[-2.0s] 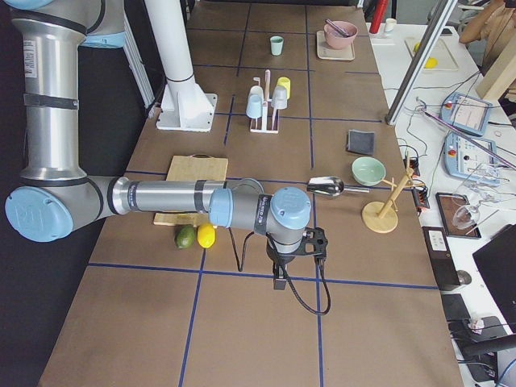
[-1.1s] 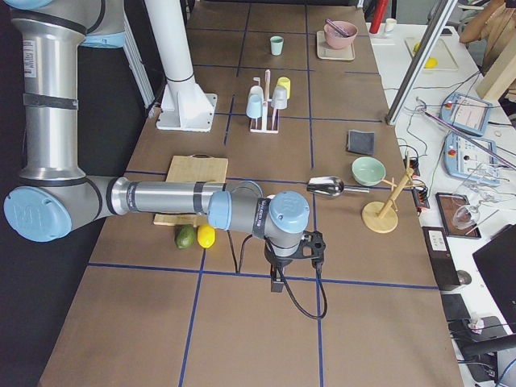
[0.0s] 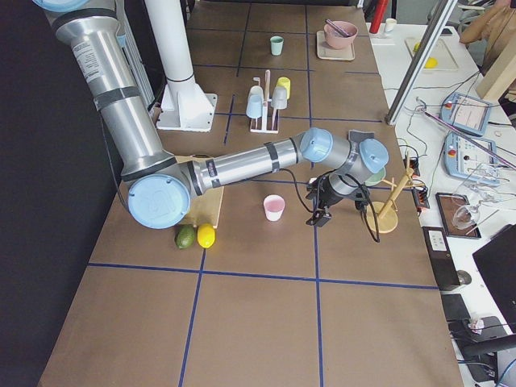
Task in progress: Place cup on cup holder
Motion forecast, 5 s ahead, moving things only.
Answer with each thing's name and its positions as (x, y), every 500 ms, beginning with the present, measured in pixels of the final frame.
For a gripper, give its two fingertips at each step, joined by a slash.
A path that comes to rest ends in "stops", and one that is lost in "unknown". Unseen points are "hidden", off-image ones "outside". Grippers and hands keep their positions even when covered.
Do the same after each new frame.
pink cup: (274, 208) (274, 208) (274, 208) (274, 208) (274, 208) (274, 208) (274, 208) (274, 208) (279, 203) (286, 195) (294, 186)
robot's left gripper: outside outside/(302, 2) (310, 6)/(306, 14) (302, 20)/(297, 28) (293, 28)/(289, 36) (293, 37)/(289, 45) (292, 40)/(288, 48) (292, 42)/(289, 50) (291, 43)/(289, 51) (286, 42)/(284, 50) (281, 43)/(280, 52)
robot's right gripper: (307, 200)/(308, 224) (305, 199)/(305, 220) (297, 198)/(297, 219) (288, 202)/(289, 223) (283, 202)/(283, 222) (281, 201)/(281, 221) (277, 201)/(277, 221) (273, 203)/(273, 223) (271, 206)/(271, 221) (282, 201)/(283, 216) (294, 186)/(297, 201)

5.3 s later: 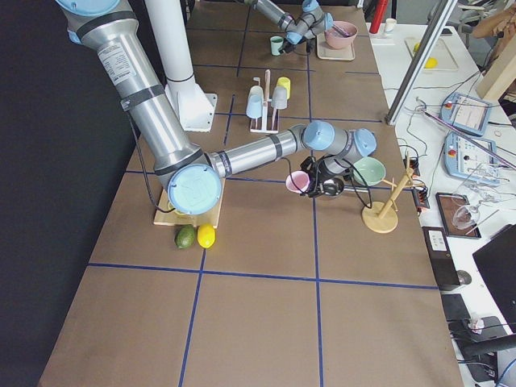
pink cup: (298, 182) (305, 169) (312, 155) (315, 144) hidden hidden hidden hidden (304, 78) (300, 79) (295, 79)
mint green cup: (277, 45) (277, 45) (277, 45) (276, 45) (282, 38) (292, 31) (303, 28) (311, 26) (313, 28) (312, 32) (310, 37)
robot's left gripper: (280, 44)/(278, 53) (277, 45)/(276, 54) (274, 44)/(273, 54) (272, 44)/(272, 52) (278, 40)/(278, 47) (291, 28)/(289, 33) (303, 28)/(298, 32) (313, 31)/(306, 33) (315, 34)/(306, 36) (320, 33)/(310, 36) (317, 42)/(308, 46)
robot's right gripper: (298, 178)/(302, 193) (303, 159)/(311, 174) (310, 147)/(322, 159) (310, 136)/(324, 145) (311, 123)/(326, 130) (313, 108)/(329, 115) (316, 95)/(332, 102) (313, 81)/(327, 88) (299, 71)/(313, 77) (291, 72)/(306, 75) (288, 71)/(302, 73)

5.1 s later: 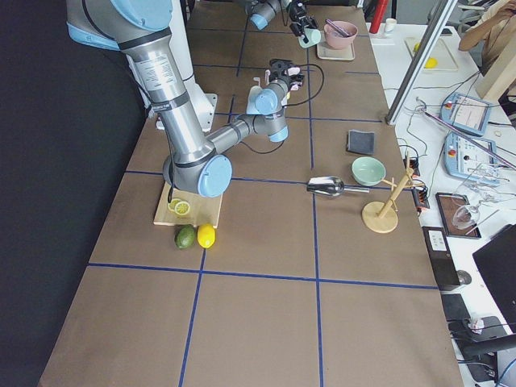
pink cup: (294, 79) (289, 85) (284, 89) (283, 89) (282, 94) (281, 100) (279, 105) stops
mint green cup: (310, 38) (293, 40) (279, 43) (269, 51) (265, 56) (263, 61) (260, 66) (259, 69) (257, 72) (256, 78) (255, 84)
robot's left gripper: (317, 40)/(308, 44) (308, 35)/(298, 37) (285, 46)/(274, 47) (277, 53)/(265, 56) (272, 60)/(260, 63) (268, 62)/(256, 65) (268, 68)/(256, 71) (265, 72)/(253, 74) (265, 74)/(253, 77) (266, 75)/(253, 77) (268, 71)/(252, 74)
robot's right gripper: (287, 72)/(301, 74) (281, 76)/(295, 77) (276, 82)/(290, 83) (275, 83)/(289, 84) (275, 85)/(289, 86) (272, 85)/(291, 87) (275, 84)/(293, 86) (279, 86)/(298, 88) (287, 90)/(306, 93) (295, 98)/(313, 102) (302, 102)/(320, 107)

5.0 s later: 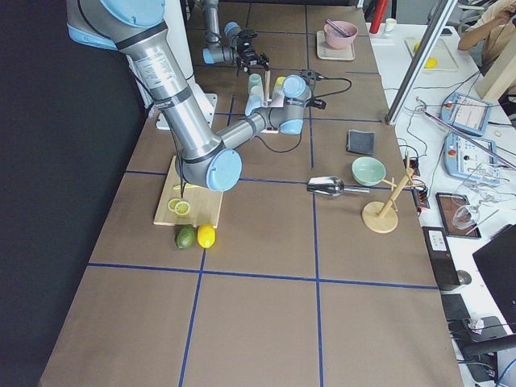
robot's left gripper: (268, 71)/(251, 75) (273, 55)/(256, 59) (287, 38)/(270, 45) (303, 36)/(288, 43) (310, 30)/(299, 36) (300, 25)/(293, 30) (291, 9)/(289, 15) (286, 1)/(285, 7) outside stops
robot's right gripper: (302, 102)/(320, 107) (311, 108)/(329, 115) (316, 127)/(332, 138) (310, 155)/(323, 170) (317, 193)/(324, 214) (313, 226)/(315, 253) (288, 250)/(289, 280) (284, 255)/(286, 285) stops

